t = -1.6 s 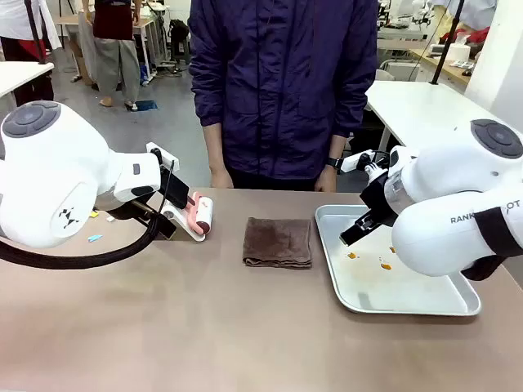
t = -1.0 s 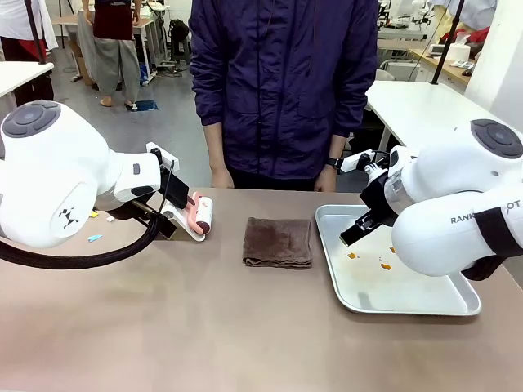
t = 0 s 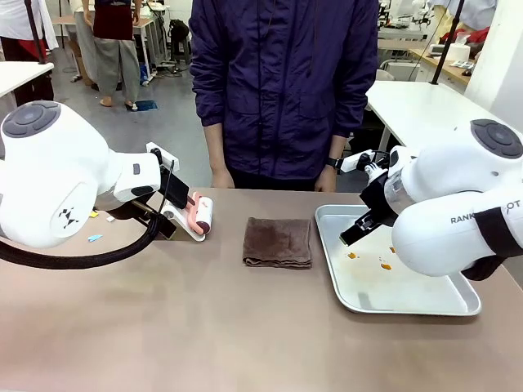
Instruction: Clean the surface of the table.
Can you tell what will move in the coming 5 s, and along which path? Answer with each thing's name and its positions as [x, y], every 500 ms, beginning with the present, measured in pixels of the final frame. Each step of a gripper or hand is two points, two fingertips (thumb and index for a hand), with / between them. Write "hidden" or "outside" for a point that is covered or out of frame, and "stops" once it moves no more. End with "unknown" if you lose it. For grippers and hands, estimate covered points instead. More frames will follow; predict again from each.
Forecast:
robot's left gripper: [170, 236]/[142, 218] [182, 240]/[153, 230] [109, 211]/[87, 226] outside/[5, 165] outside outside outside [75, 129]/[62, 156] [132, 151]/[114, 171] [142, 161]/[124, 179] [145, 164]/[125, 181]
robot's right gripper: [369, 221]/[342, 239] [377, 230]/[346, 241] [397, 205]/[372, 184] [496, 184]/[495, 144] outside outside outside [463, 195]/[442, 172] [360, 216]/[337, 204] [348, 220]/[321, 209] [338, 225]/[312, 215]

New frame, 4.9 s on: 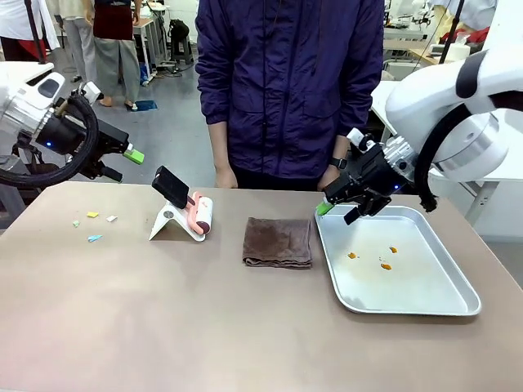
pink lint roller with black handle: [187, 203] [187, 203] [187, 203] [187, 203] [187, 203] [187, 203] [188, 203] [191, 200] [191, 199] [191, 178] [161, 156]
brown folded cloth: [278, 243] [278, 243] [278, 243] [278, 243] [278, 243] [278, 243] [278, 243] [279, 243] [279, 243] [281, 236] [298, 200]
robot's left gripper: [143, 162]/[124, 180] [156, 166]/[135, 184] [168, 170]/[148, 187] [171, 170]/[151, 187] [172, 169]/[153, 186] [173, 173]/[154, 191] [173, 182]/[170, 186] [173, 183]/[168, 188] [172, 184]/[169, 187] [172, 169]/[169, 173] [131, 144]/[131, 150]
robot's right gripper: [343, 223]/[317, 213] [316, 241]/[288, 228] [309, 242]/[279, 230] [310, 243]/[278, 234] [308, 245]/[275, 238] [306, 246]/[275, 240] [302, 249]/[281, 246] [291, 247]/[287, 246] [290, 247]/[287, 247] [291, 241]/[288, 241] [298, 193]/[296, 191]

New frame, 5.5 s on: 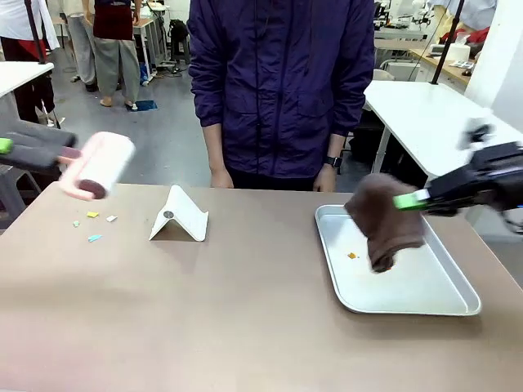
pink lint roller with black handle: [65, 158] [23, 184] [19, 176] [16, 171] stops
brown folded cloth: [385, 219] [497, 200] [503, 204] [507, 206] [507, 206] [507, 206] [494, 212] [476, 221] [458, 232] [436, 248] [415, 252]
hand on the right: [315, 194]/[322, 204] [315, 194]/[322, 204] [315, 194]/[322, 204] [316, 192]/[323, 203] [328, 166]/[329, 172] [348, 159]/[378, 176] [347, 159]/[378, 175] [346, 159]/[376, 175] [345, 159]/[375, 176] [342, 160]/[372, 176] [335, 158]/[350, 172]
robot's left gripper: [13, 148]/[19, 155] outside outside stops
robot's right gripper: [391, 205]/[391, 203] outside outside outside outside outside outside [484, 213]/[484, 211] [462, 223]/[460, 223] [436, 238]/[434, 237] [398, 245]/[396, 244]

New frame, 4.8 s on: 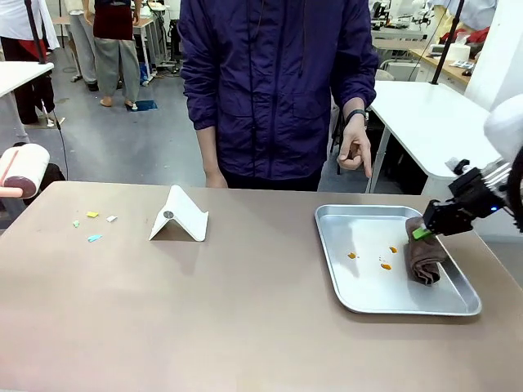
brown folded cloth: [425, 251] [400, 255] [384, 256] [369, 257] [366, 256] [384, 251] [408, 246] [428, 228] [454, 212] [458, 217] [458, 216]
hand on the left: [226, 195]/[219, 206] [216, 195]/[209, 206] [210, 195]/[204, 205] [205, 195]/[200, 205] [203, 194]/[198, 205] [212, 194]/[205, 204] [234, 193]/[226, 204] stops
hand on the right: [339, 160]/[369, 177] [329, 156]/[320, 165] [325, 169]/[321, 178] [321, 183]/[322, 191] [315, 192]/[320, 201] [313, 195]/[319, 205] [324, 193]/[330, 204] [324, 195]/[330, 205] [327, 196]/[332, 206] stops
robot's right gripper: [414, 239]/[412, 238] [384, 250]/[382, 249] [361, 252]/[359, 251] [343, 257]/[342, 256] [349, 257]/[347, 256] [385, 249]/[383, 248] [410, 243]/[409, 241] [429, 210]/[429, 208] [472, 197]/[474, 194] [472, 203]/[473, 200] [471, 203]/[473, 200]

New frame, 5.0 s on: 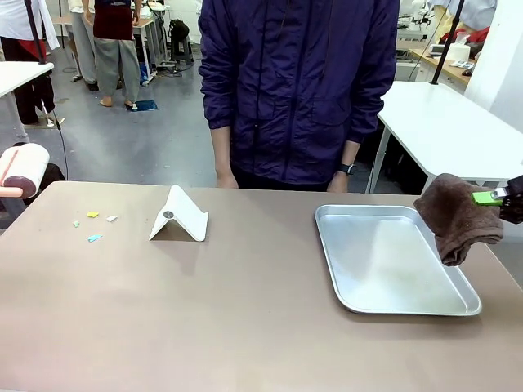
pink lint roller with black handle: [16, 171] [16, 171] [16, 172] [15, 208] [22, 244] [28, 241] [46, 237] [67, 233] [87, 228] [87, 222] [50, 176]
blue paper scrap: [95, 238] [95, 238] [95, 238] [95, 238] [95, 238] [95, 238] [99, 233] [103, 227] [113, 220] [110, 218] hidden
robot's left gripper: outside outside outside outside outside outside outside [29, 233]/[26, 239] [56, 227]/[53, 232] [57, 215]/[54, 221] outside

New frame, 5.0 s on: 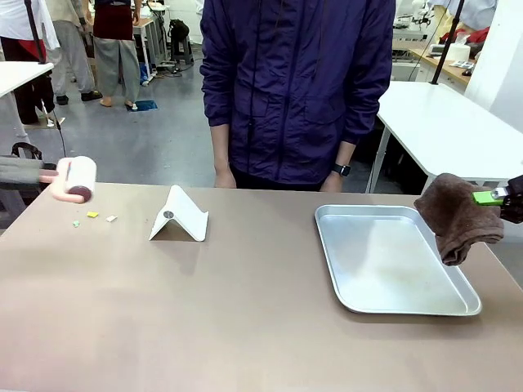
pink lint roller with black handle: [50, 176] hidden hidden hidden hidden hidden [17, 211] [21, 215] [34, 218] [51, 218] [68, 217]
green paper scrap: [76, 224] [76, 224] [76, 224] [76, 224] [76, 224] [76, 224] [76, 224] [76, 224] [76, 224] hidden [94, 209]
robot's left gripper: outside outside outside outside outside outside outside outside outside [16, 226]/[15, 232] [39, 228]/[37, 234]

